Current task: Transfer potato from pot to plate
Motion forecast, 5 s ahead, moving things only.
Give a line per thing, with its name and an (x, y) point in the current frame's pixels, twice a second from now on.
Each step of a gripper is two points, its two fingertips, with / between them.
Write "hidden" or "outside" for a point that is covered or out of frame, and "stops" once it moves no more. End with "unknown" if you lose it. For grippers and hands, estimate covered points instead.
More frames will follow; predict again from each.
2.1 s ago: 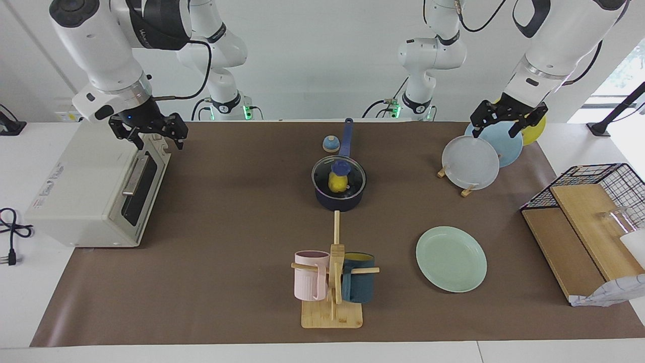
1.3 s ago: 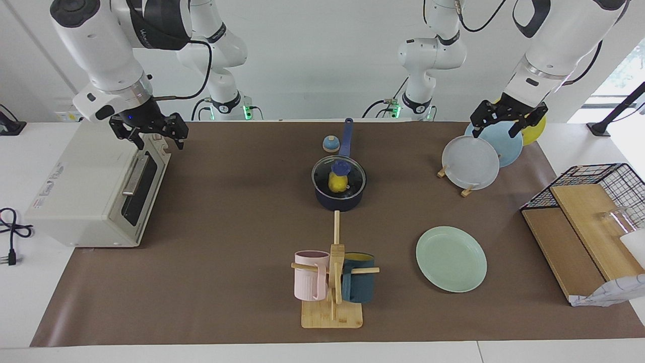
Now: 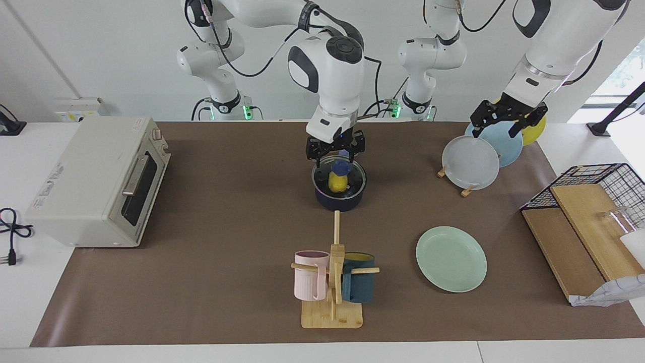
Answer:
glass lid with blue knob: (339, 176) (339, 176) (339, 176) (339, 176) (337, 177) (320, 182) (243, 212) (214, 217) stops
robot's left gripper: (477, 135)/(511, 134) (477, 135)/(511, 134) (477, 135)/(511, 134) (477, 135)/(511, 134) (477, 135)/(511, 134) (477, 135)/(511, 134) (454, 139)/(488, 138) (353, 150)/(383, 149) (332, 175)/(359, 173) (329, 177)/(355, 176) (326, 182)/(351, 180)
robot's right gripper: (319, 166)/(349, 162) (330, 175)/(358, 171) (329, 176)/(355, 171) (329, 176)/(352, 172) (332, 176)/(350, 173) (312, 180)/(332, 176) (229, 210)/(250, 203) (203, 216)/(222, 209) (201, 215)/(223, 207) (168, 180)/(204, 173) (152, 153)/(190, 148)

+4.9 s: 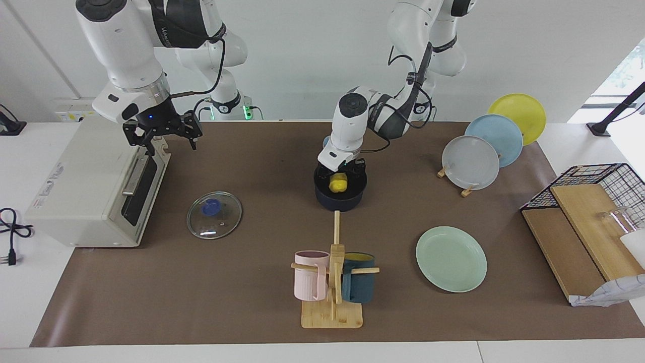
yellow potato: (338, 181) (338, 182) (340, 181) (374, 187) (446, 204) (471, 241) (459, 261) (453, 260) stops
robot's left gripper: (326, 181)/(351, 180) (326, 182)/(351, 181) (330, 183)/(347, 182) (346, 169)/(365, 166) (447, 187)/(468, 185) (462, 248)/(482, 246) (448, 260)/(467, 259) (450, 251)/(480, 251) (504, 185)/(538, 182) (489, 134)/(522, 133) (485, 130)/(520, 129)
robot's right gripper: (154, 153)/(193, 147) (150, 154)/(188, 149) (141, 153)/(179, 150) (133, 152)/(171, 150) stops

